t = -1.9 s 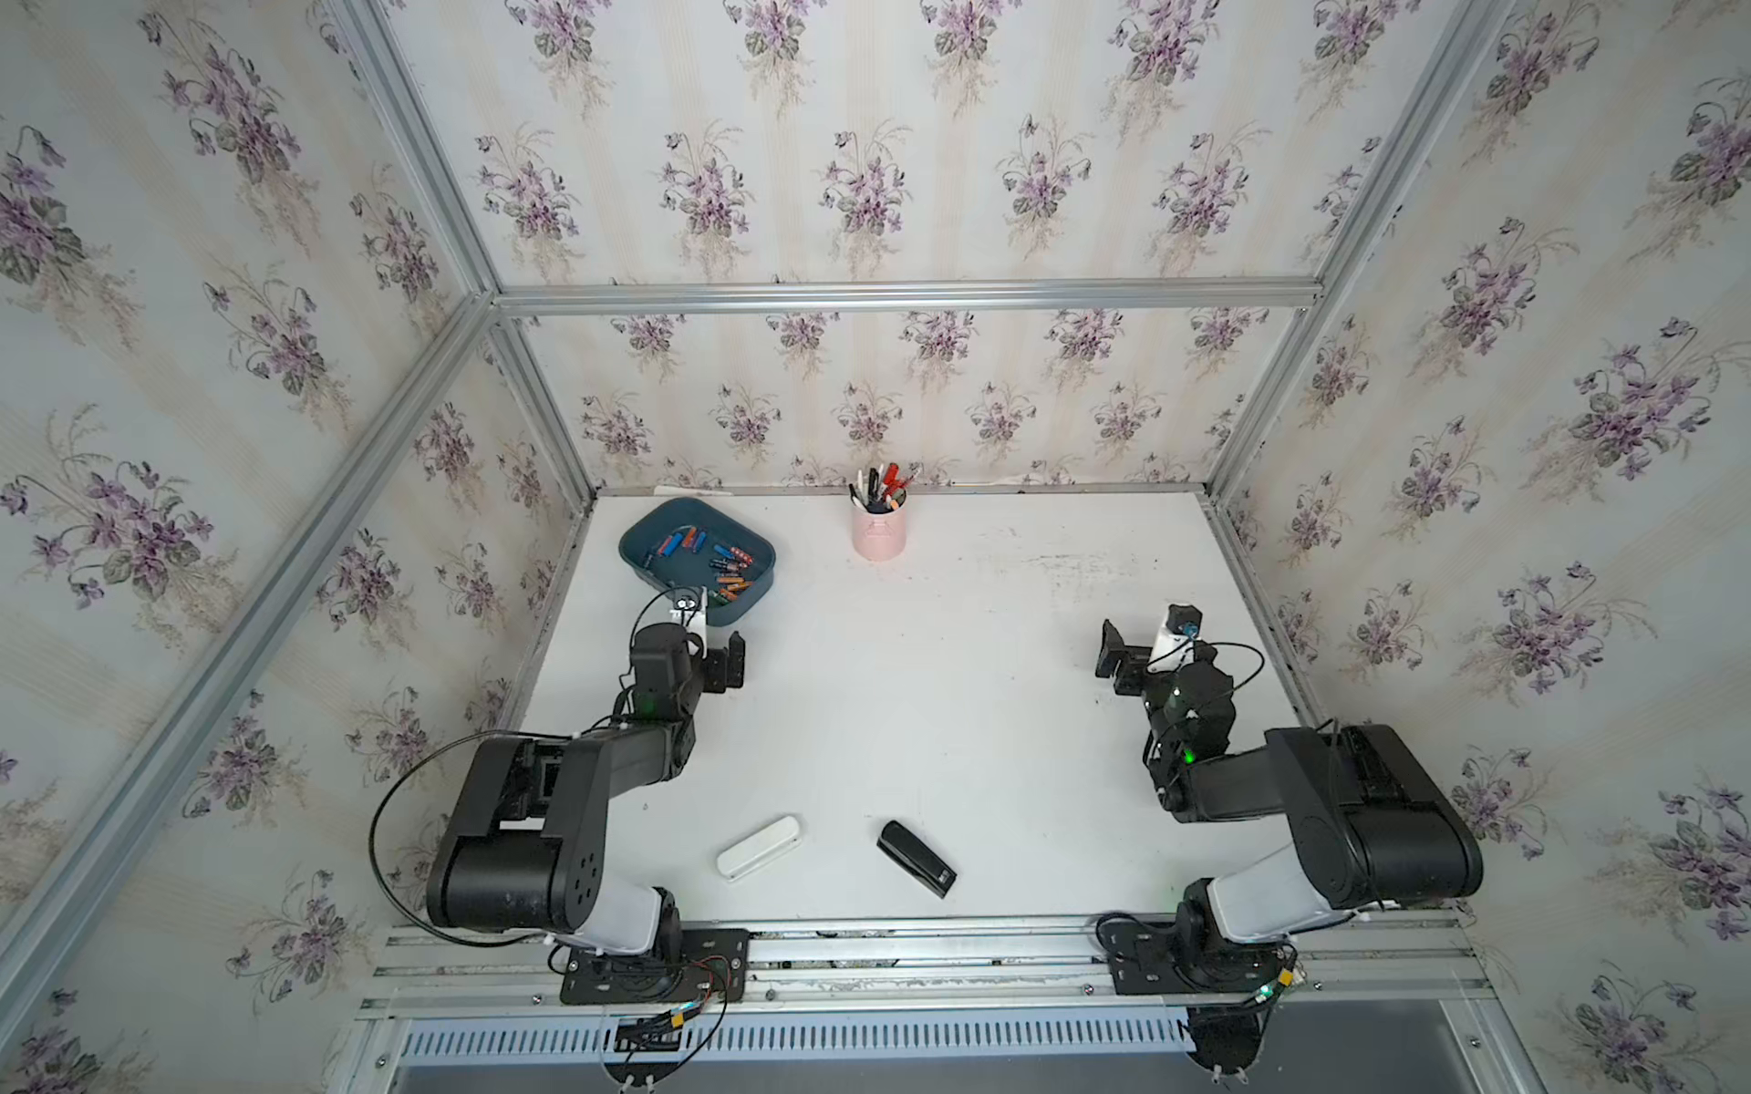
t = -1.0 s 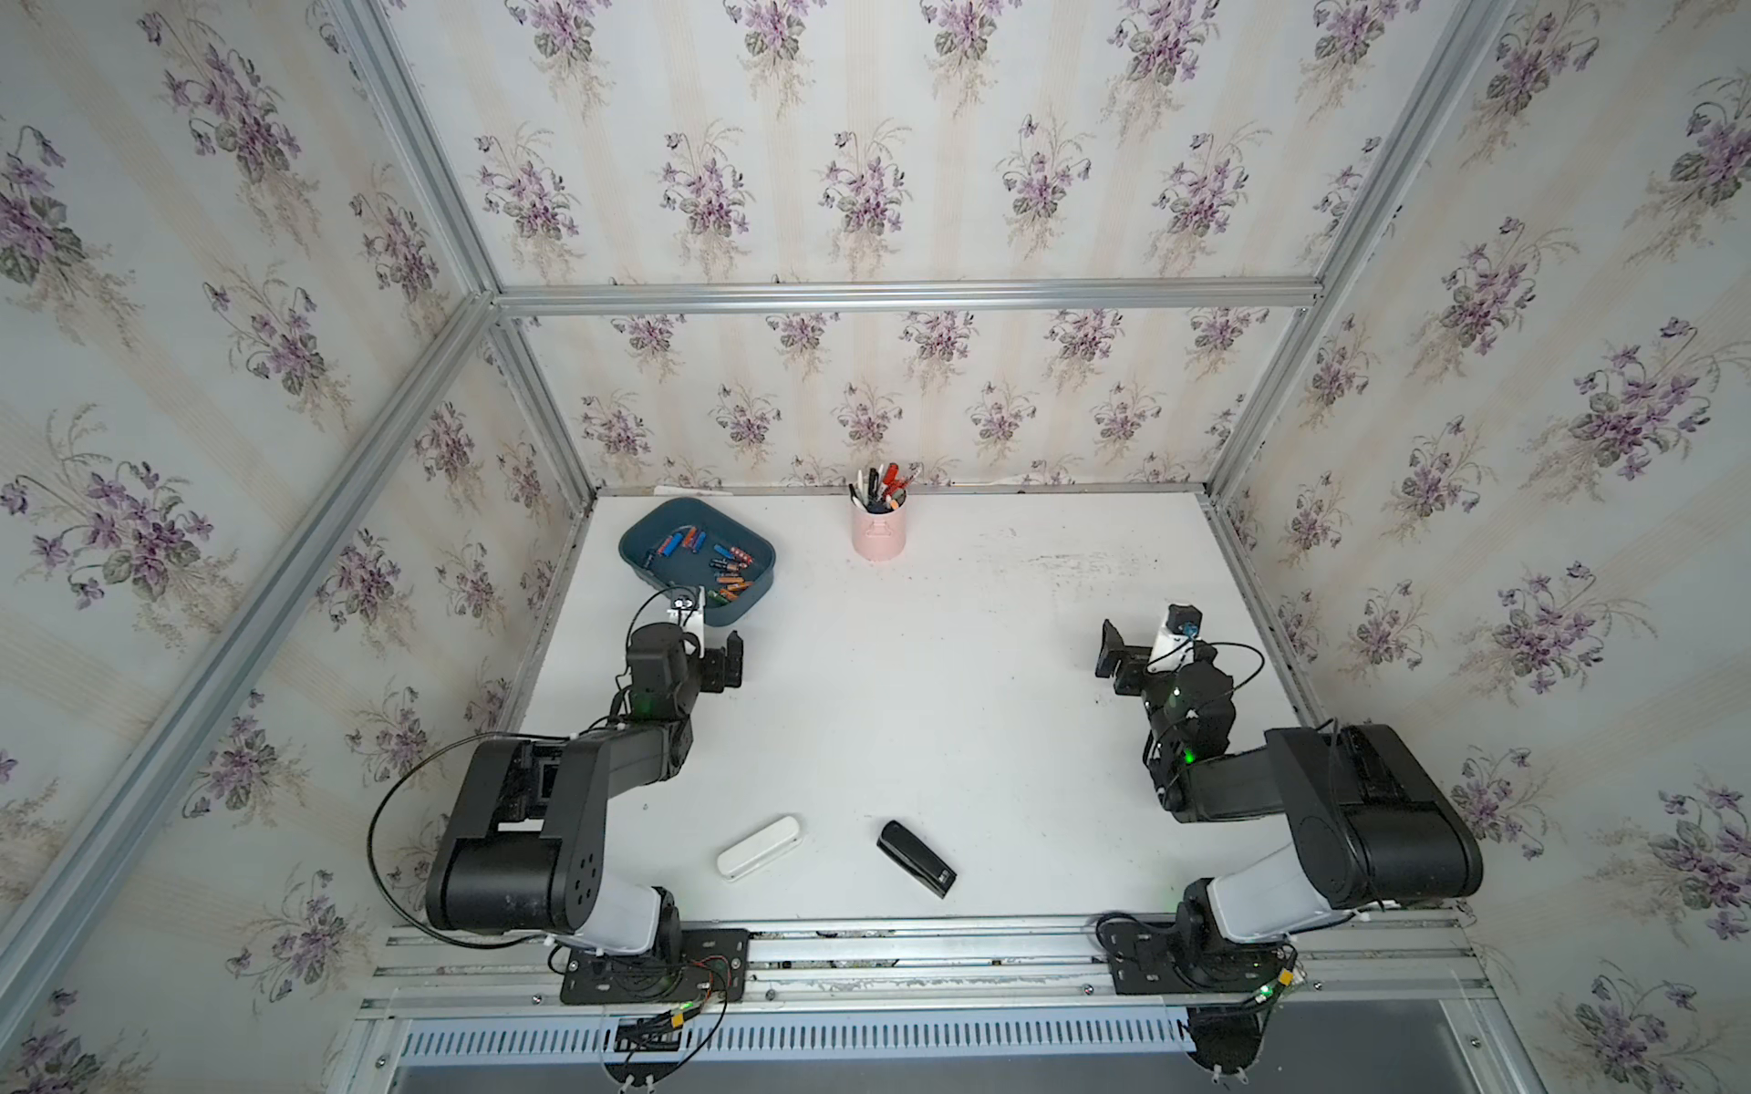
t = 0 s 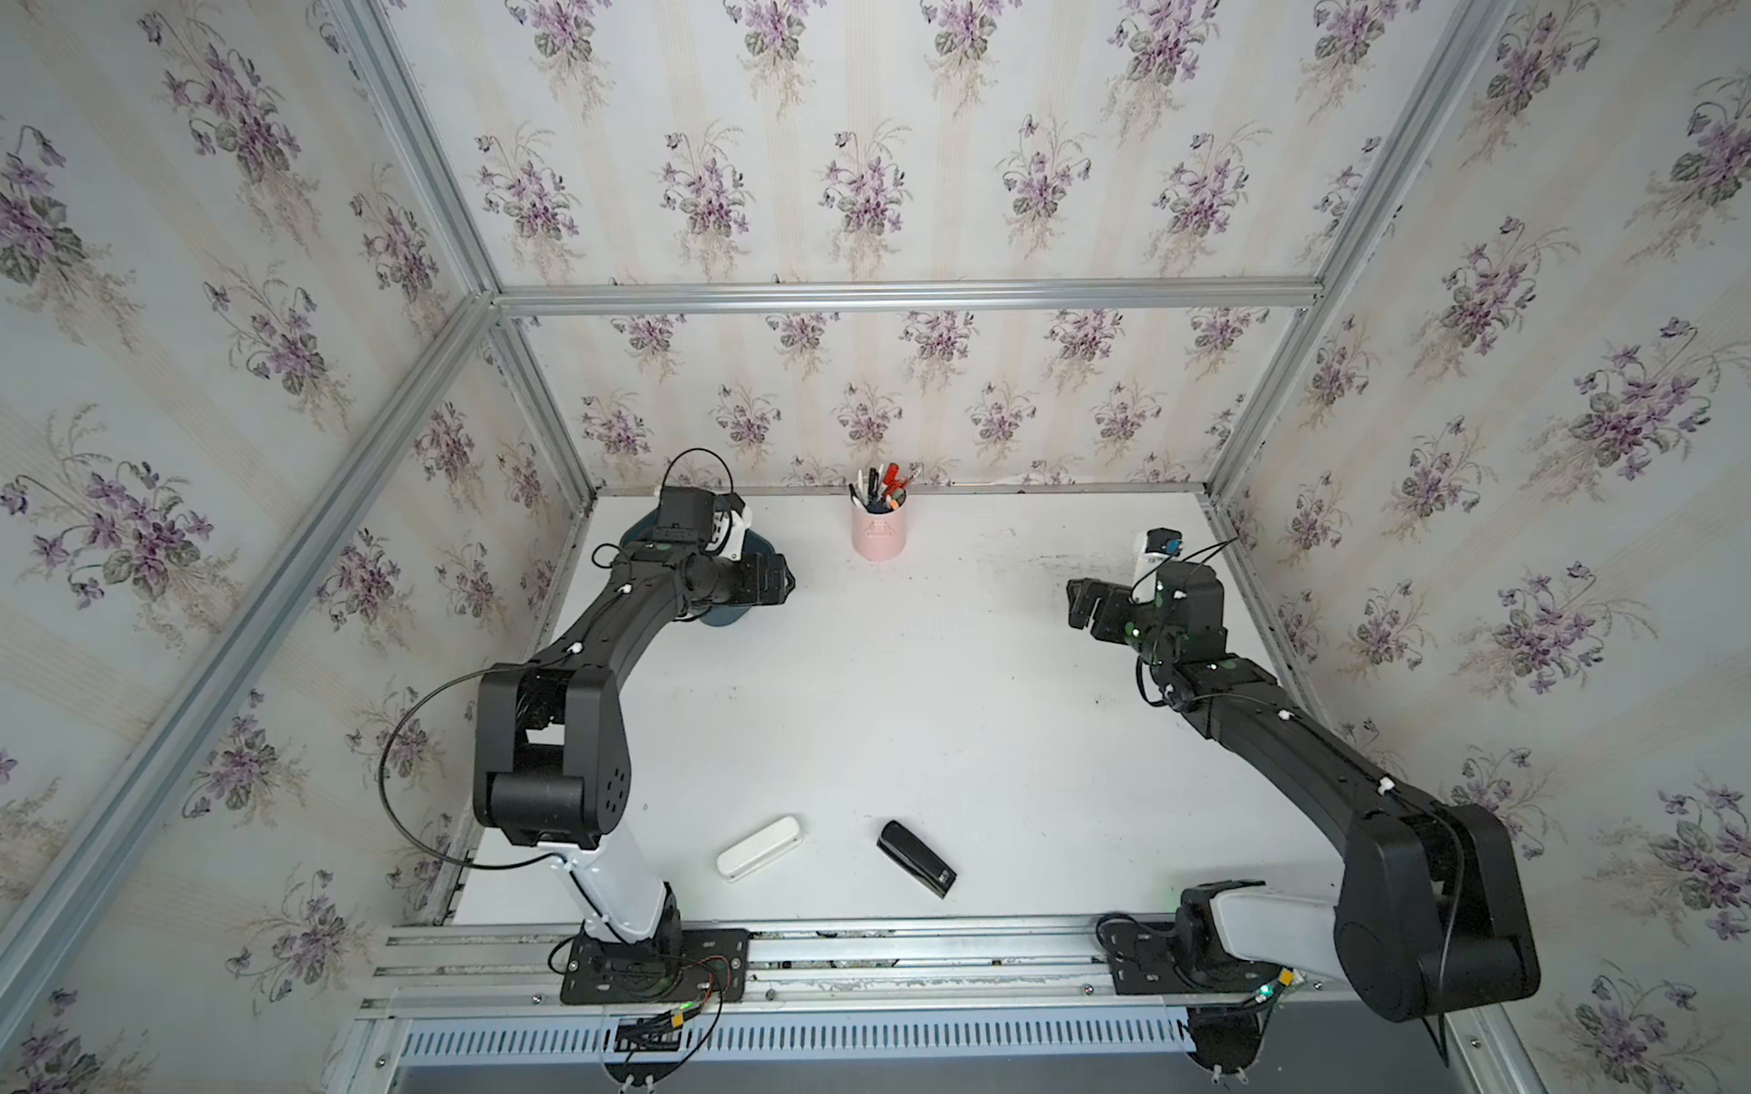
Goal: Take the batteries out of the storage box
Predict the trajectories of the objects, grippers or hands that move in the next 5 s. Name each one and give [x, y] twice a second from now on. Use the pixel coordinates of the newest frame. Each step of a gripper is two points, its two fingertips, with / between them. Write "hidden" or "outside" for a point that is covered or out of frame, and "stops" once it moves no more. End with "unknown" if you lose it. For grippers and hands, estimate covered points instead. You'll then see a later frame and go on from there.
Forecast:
teal storage box: [698, 558] [698, 558] [698, 558] [773, 596] [854, 643] [895, 665] [895, 665] [897, 665] [911, 665] stops
robot's left gripper: [736, 587]/[792, 583] [744, 580]/[799, 579] [770, 573]/[821, 576] [833, 610]/[883, 621] [923, 682]/[973, 712] [922, 668]/[977, 697] [810, 644]/[871, 649] [825, 647]/[882, 648] [848, 643]/[904, 645] stops
robot's right gripper: [1073, 584]/[1132, 595] [1066, 594]/[1126, 606] [1063, 599]/[1123, 610] [1064, 602]/[1123, 614] [1062, 618]/[1121, 630] [1032, 636]/[1089, 644] [994, 663]/[1049, 665] [983, 666]/[1038, 665] [974, 679]/[1027, 677] [984, 661]/[1039, 660] [991, 652]/[1047, 652]

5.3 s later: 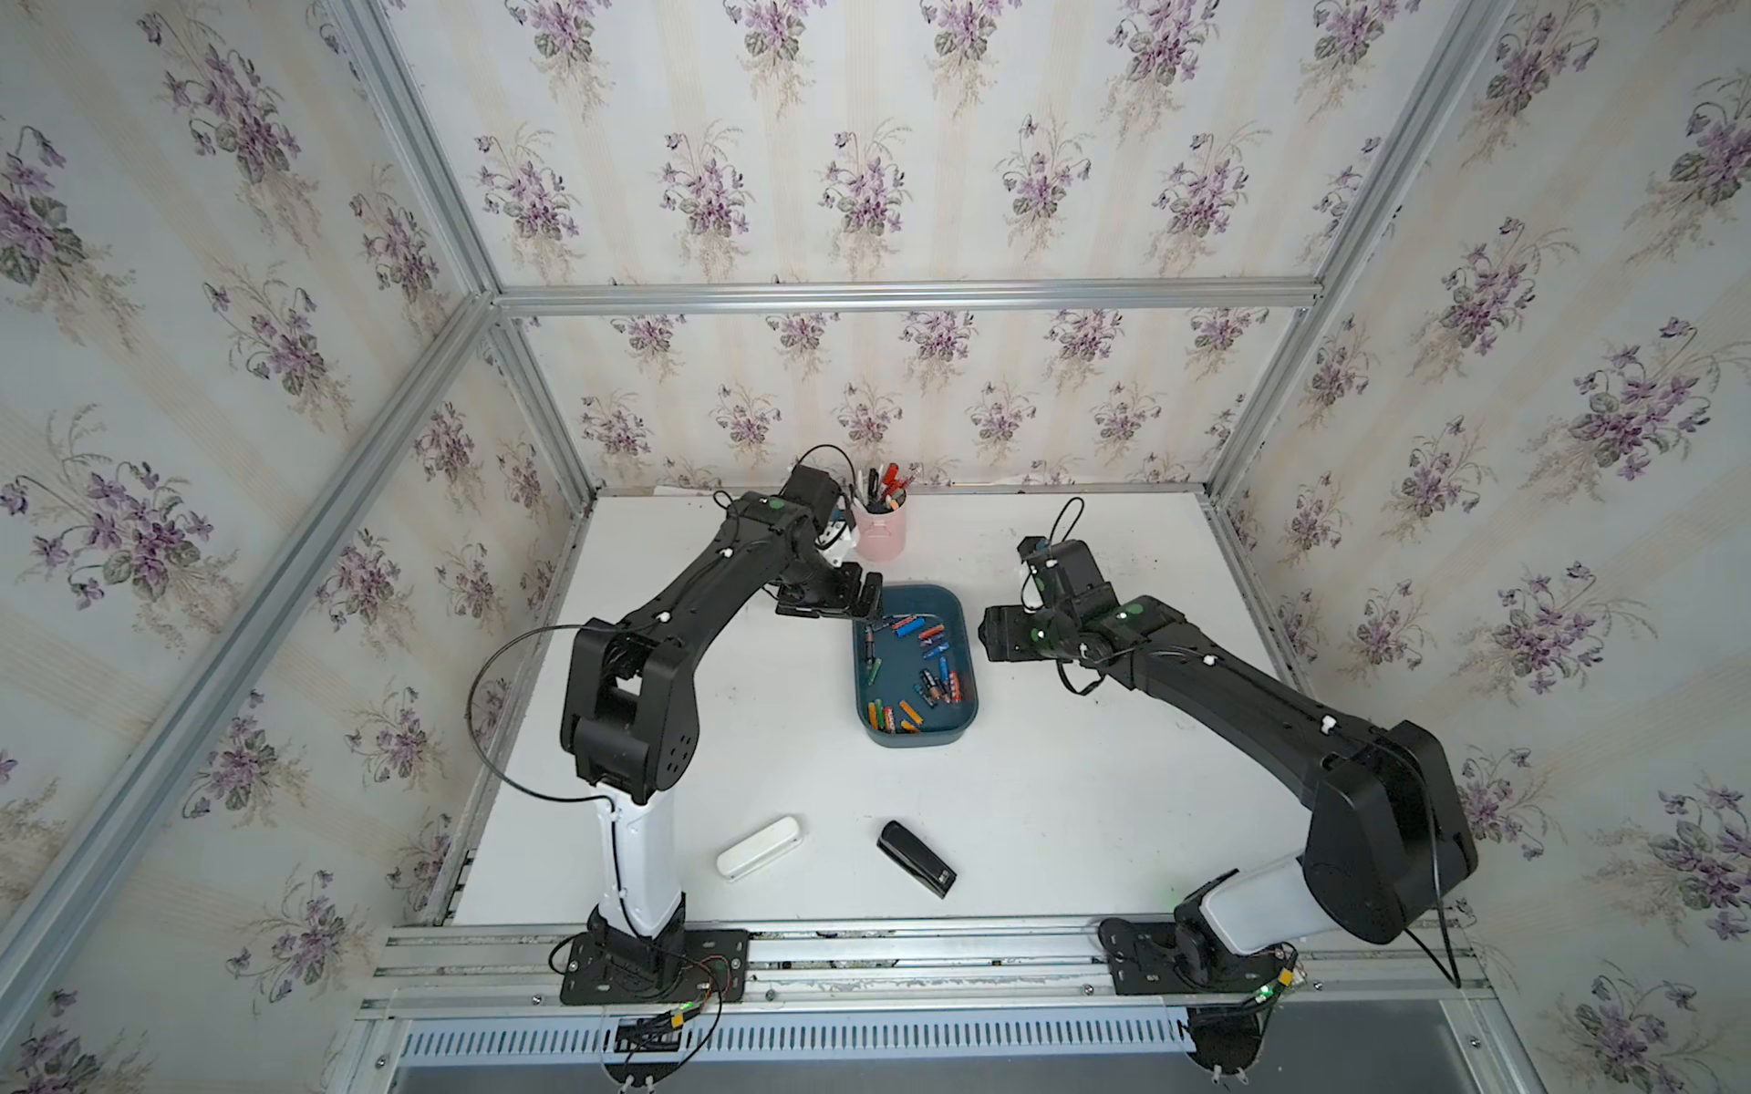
black and copper battery: [930, 686] [930, 686] hidden hidden hidden hidden hidden hidden hidden hidden [1001, 659]
robot's left gripper: [821, 614]/[879, 617] [757, 636]/[820, 640] [745, 659]/[809, 660] [745, 658]/[808, 659] [747, 653]/[809, 654] [757, 643]/[820, 647] [800, 635]/[862, 643] [822, 635]/[884, 646] [824, 640]/[885, 651] [831, 636]/[891, 649] [861, 632]/[899, 645]
robot's right gripper: [980, 633]/[1029, 630] [932, 665]/[950, 660] [923, 684]/[935, 680] [925, 687]/[934, 683] [913, 680]/[923, 676] [917, 670]/[925, 667] [983, 625]/[991, 624] [1003, 663]/[1012, 663] [1000, 665]/[1009, 664] [997, 662]/[1012, 661] [1003, 629]/[1019, 628]

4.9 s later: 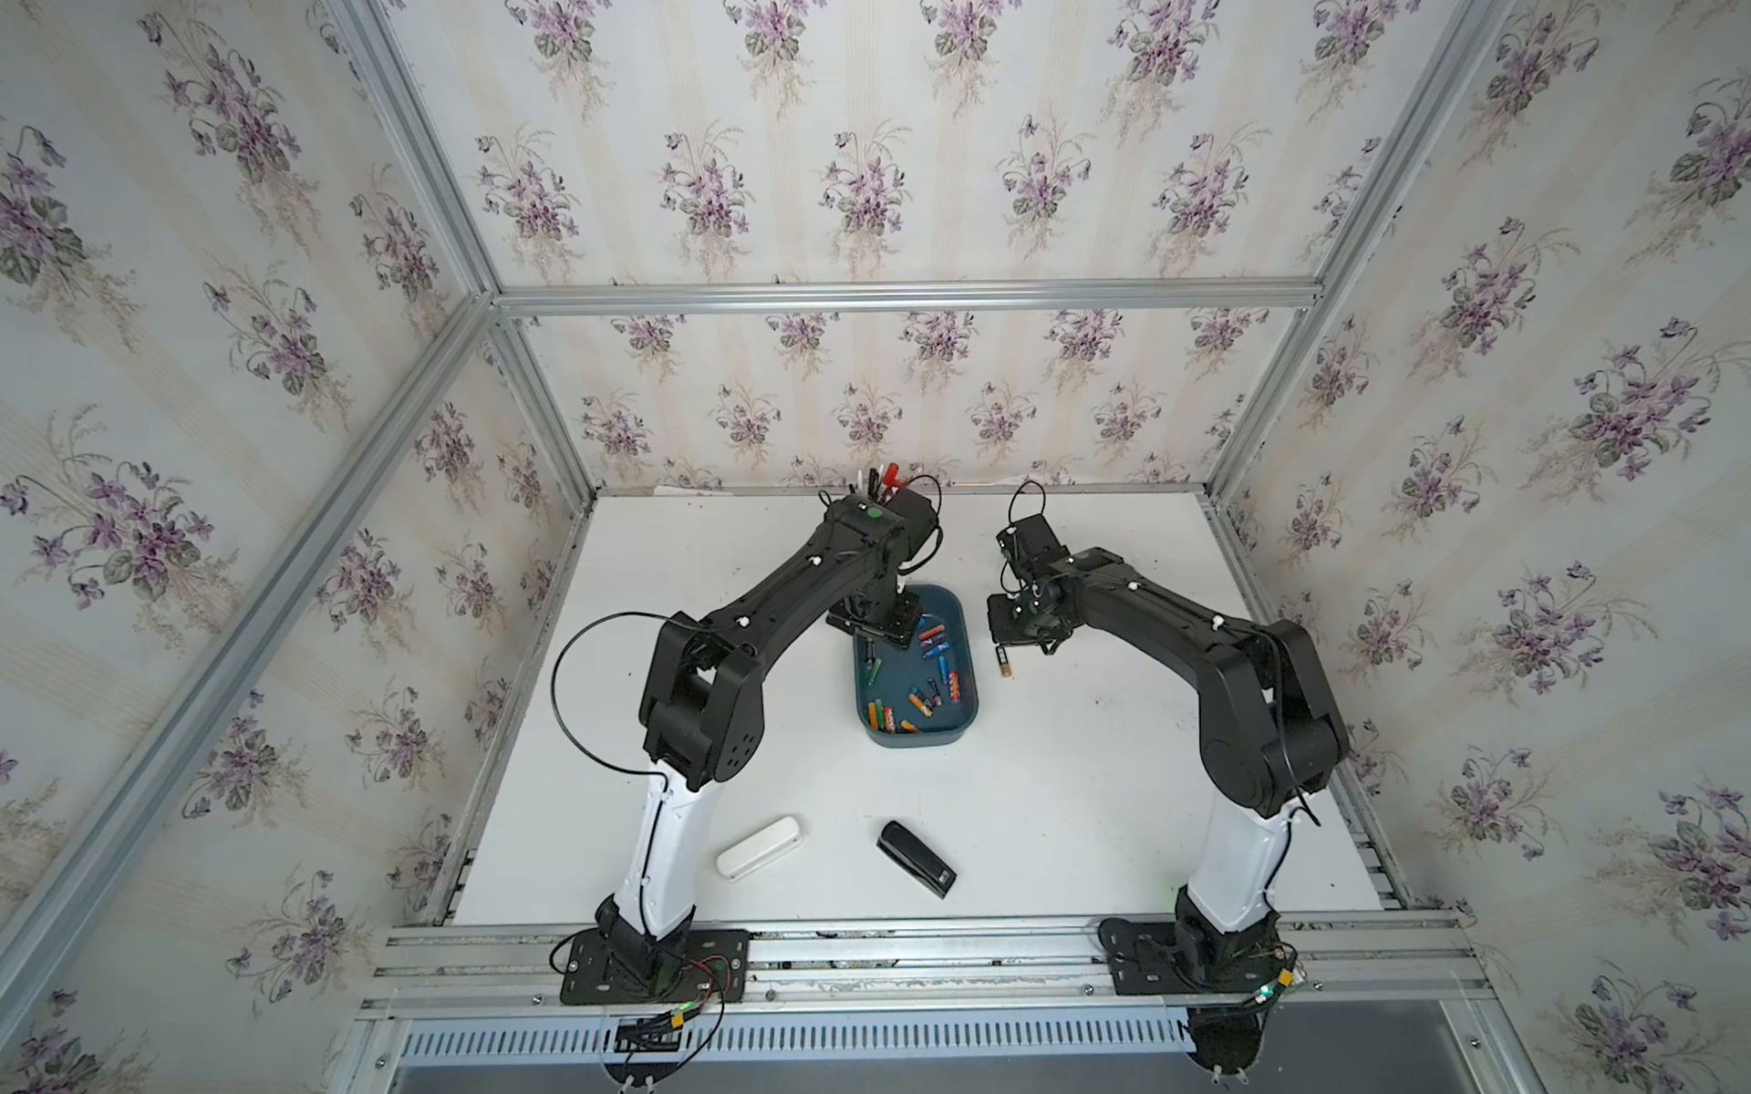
green battery: [875, 667] [875, 667] [875, 667] [875, 667] hidden hidden hidden hidden [818, 668] stops
robot's left gripper: [856, 631]/[899, 645] [879, 648]/[897, 657] [871, 661]/[888, 671] [874, 669]/[888, 677] [883, 677]/[894, 683] [891, 684]/[898, 687] [896, 648]/[904, 650] [825, 651]/[832, 651] [819, 670]/[825, 671] stops
robot's right gripper: [999, 633]/[1015, 633] [1029, 623]/[1046, 623] [1033, 623]/[1050, 623] [1036, 624]/[1053, 624] [1037, 624]/[1053, 625] [1035, 623]/[1052, 624] [1027, 618]/[1043, 619] stops

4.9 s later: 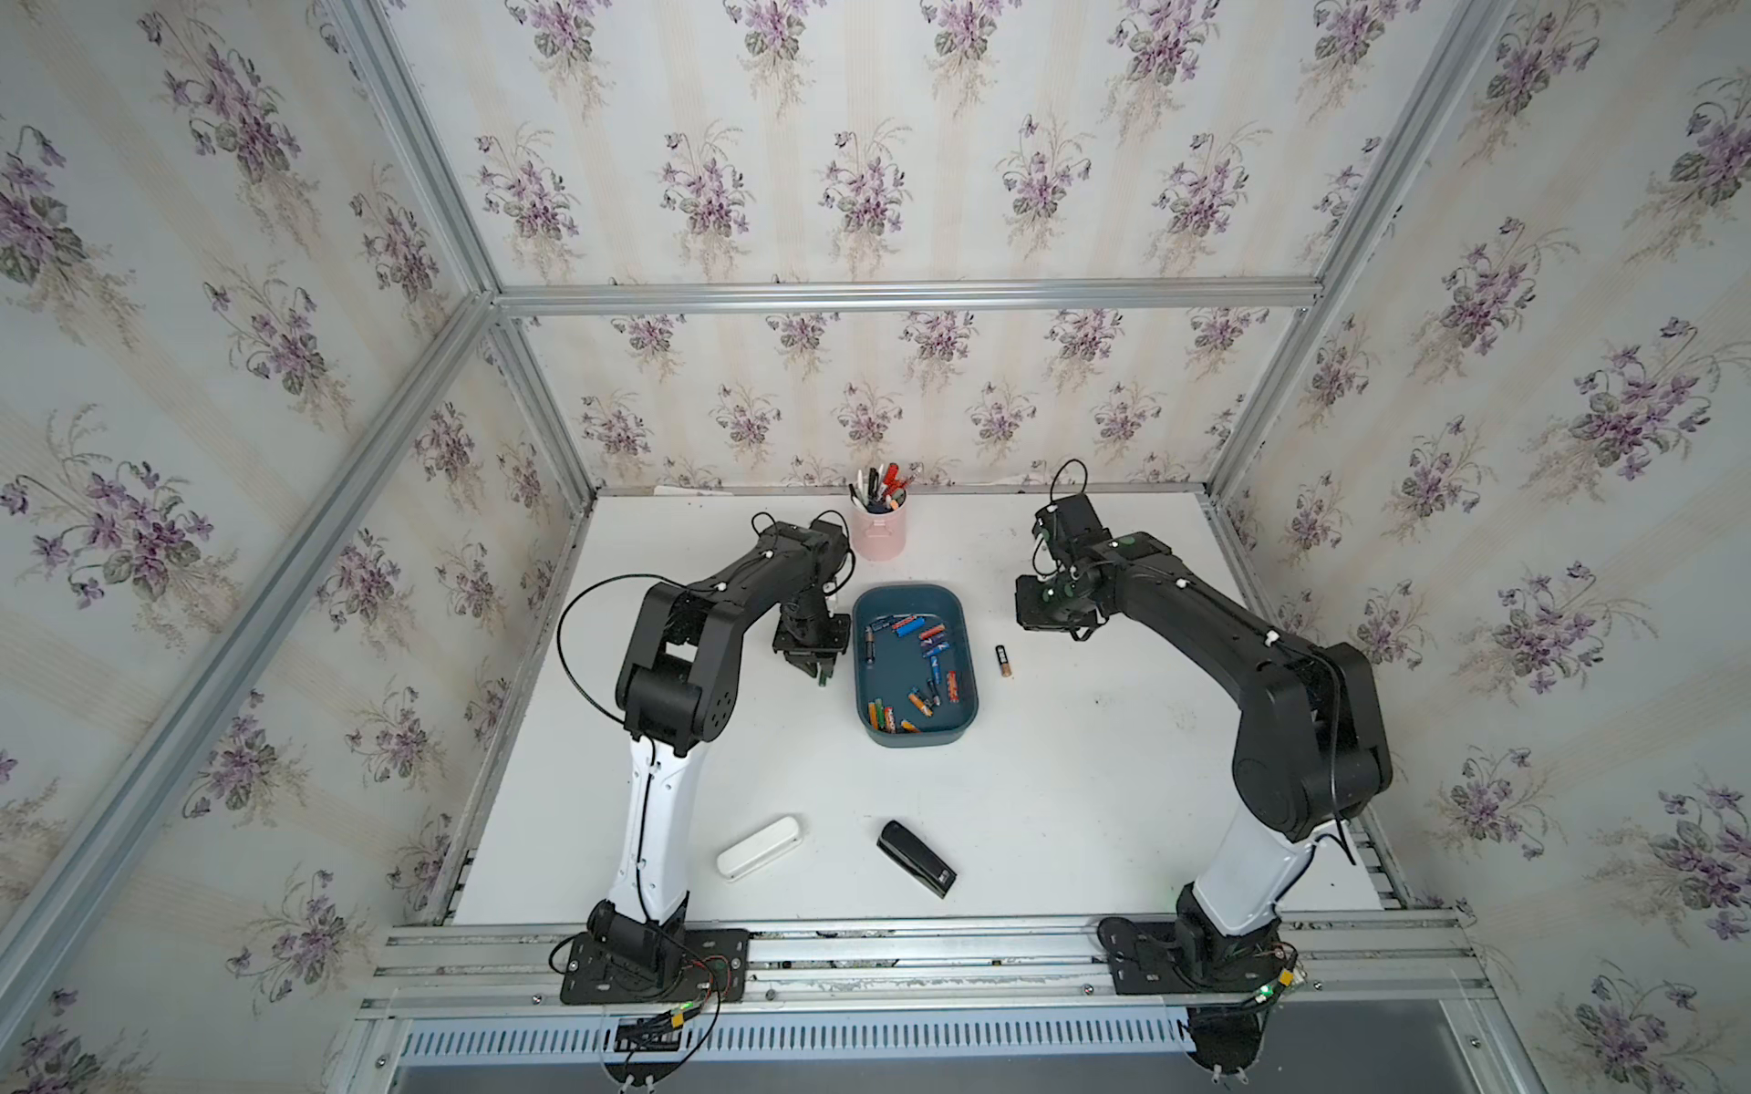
robot's left gripper: [816, 674]/[830, 674] [819, 672]/[829, 673] [813, 666]/[835, 667] [801, 645]/[828, 645] [769, 670]/[798, 669] [757, 679]/[786, 677] [758, 678]/[787, 677] [758, 674]/[787, 672] [760, 675]/[788, 673] [765, 671]/[793, 670] [772, 662]/[800, 661]
robot's right gripper: [1018, 618]/[1035, 618] [1015, 616]/[1032, 617] [1010, 613]/[1028, 613] [927, 626]/[944, 625] [878, 644]/[895, 644] [868, 648]/[884, 647] [864, 649]/[880, 647] [880, 645]/[895, 641] [883, 642]/[891, 640] [891, 641]/[899, 639] [969, 610]/[977, 610]

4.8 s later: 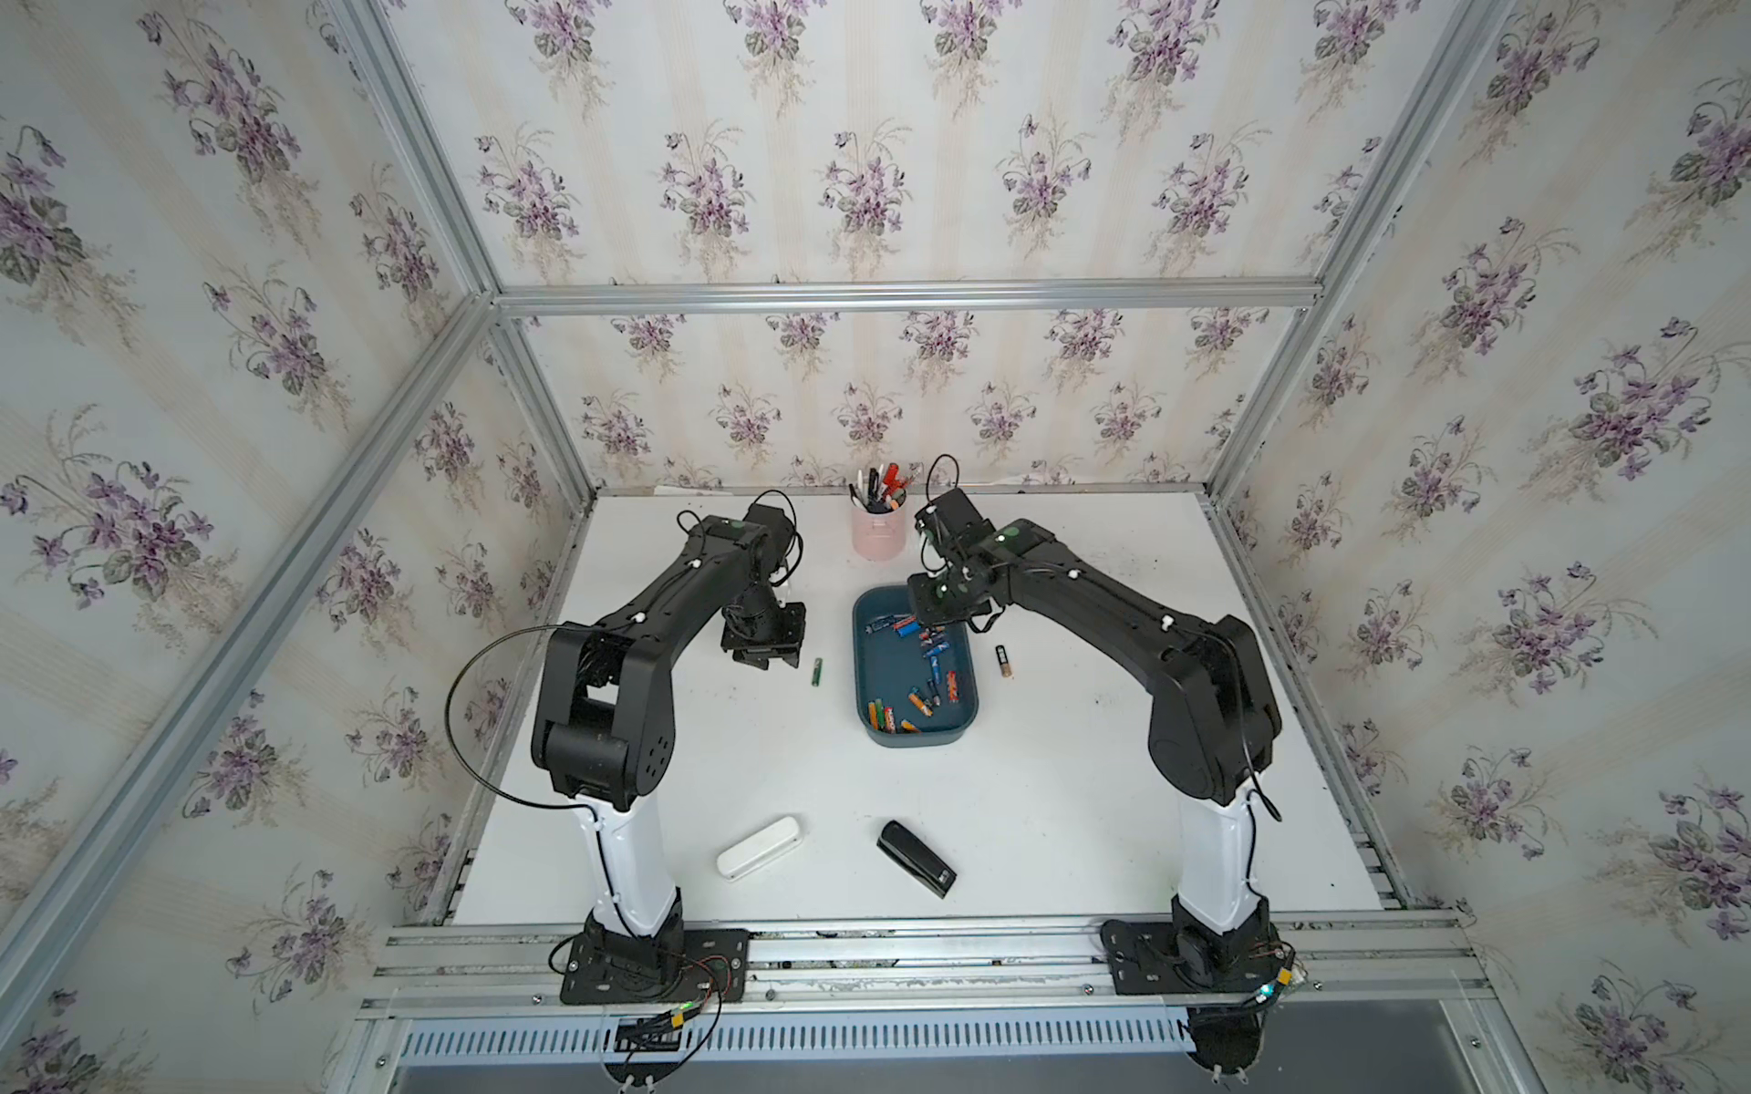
robot's left gripper: [769, 666]/[797, 665] [778, 657]/[806, 657] [781, 660]/[809, 660] [783, 660]/[811, 659] [784, 660]/[812, 659] [784, 658]/[813, 658] [786, 646]/[815, 647] [856, 634]/[889, 644] [907, 678]/[942, 687] [910, 693]/[933, 699] [903, 680]/[920, 685]
robot's right gripper: [920, 614]/[928, 612] [1021, 637]/[1030, 637] [1022, 649]/[1030, 649] [1020, 652]/[1028, 651] [1018, 652]/[1029, 652] [1019, 654]/[1032, 653] [1014, 635]/[1031, 635] [1007, 608]/[1028, 609] stops

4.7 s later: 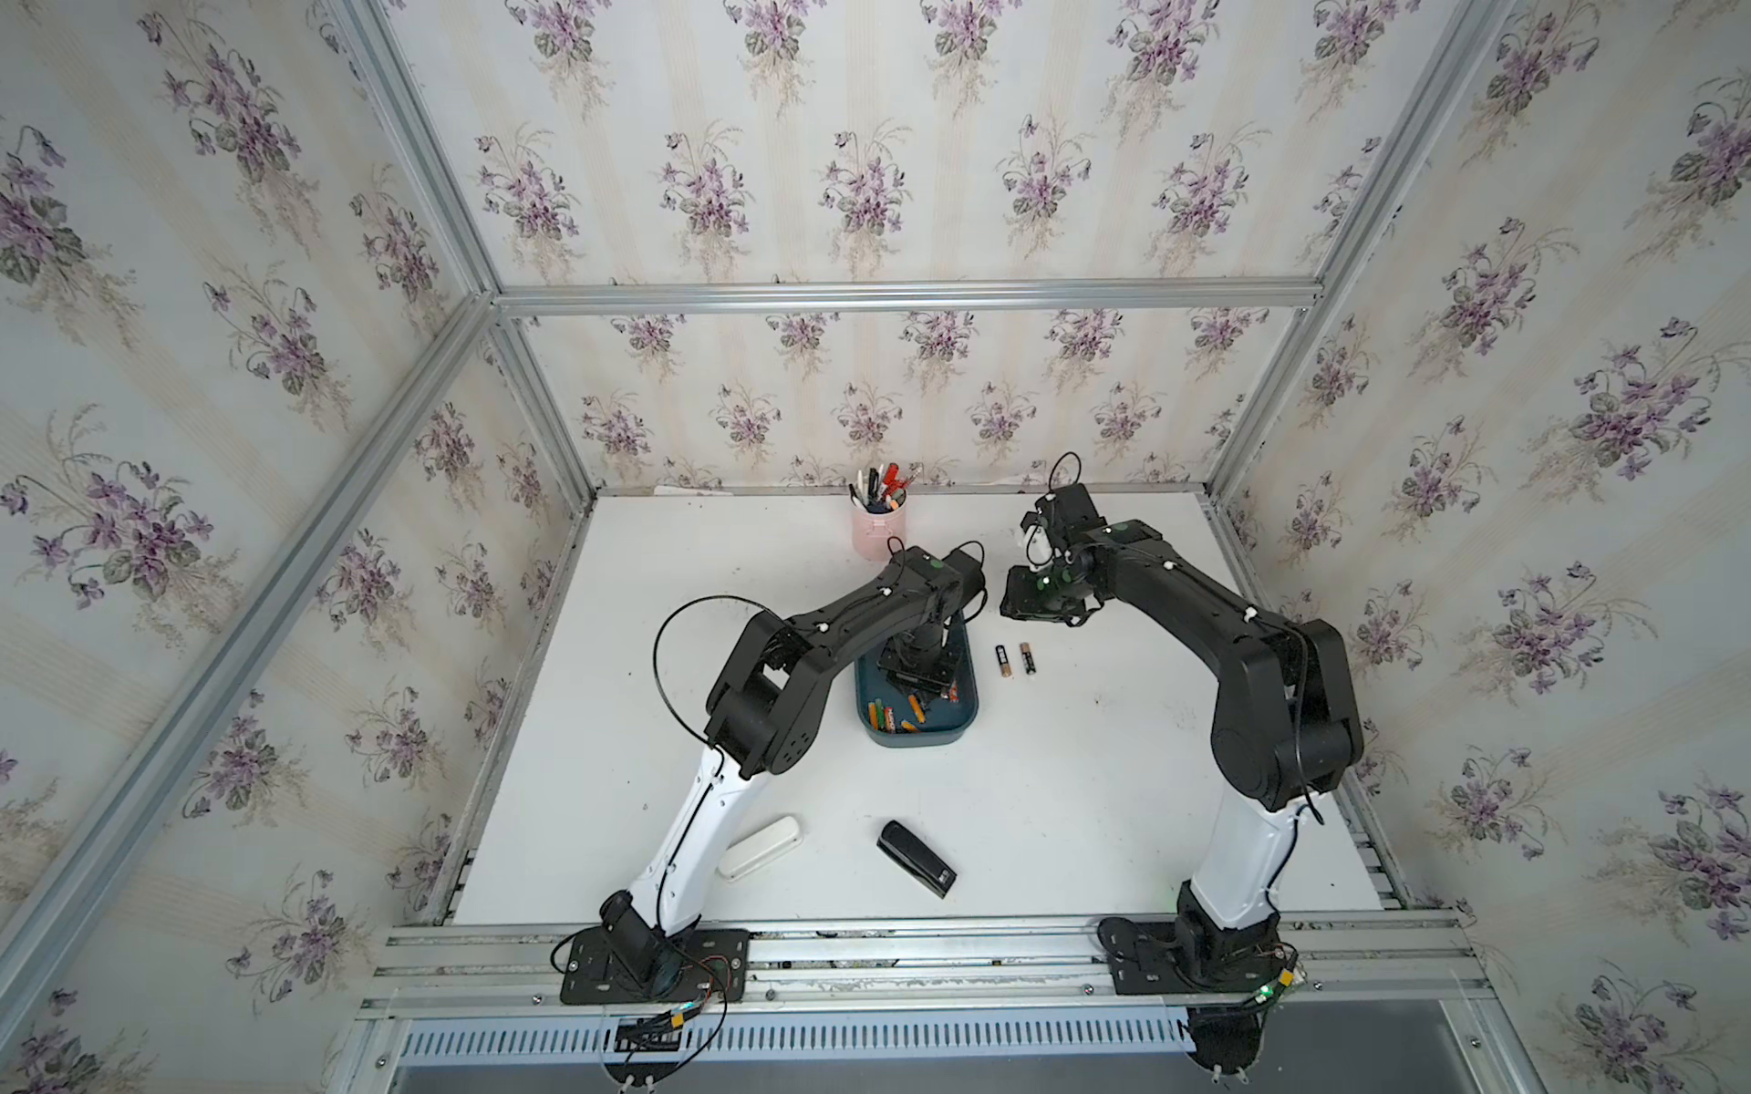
dark battery: [928, 686] [928, 686] [928, 686] hidden hidden [928, 686] [928, 686] [928, 686] [925, 679] [894, 650] [814, 646]
robot's left gripper: [910, 693]/[930, 699] [898, 676]/[912, 680] [906, 682]/[933, 689] [912, 694]/[941, 705] [907, 690]/[923, 696] [902, 676]/[927, 685] [913, 678]/[948, 688] [921, 688]/[941, 694] [923, 687]/[929, 689] [908, 649]/[915, 650] [819, 647]/[827, 648]

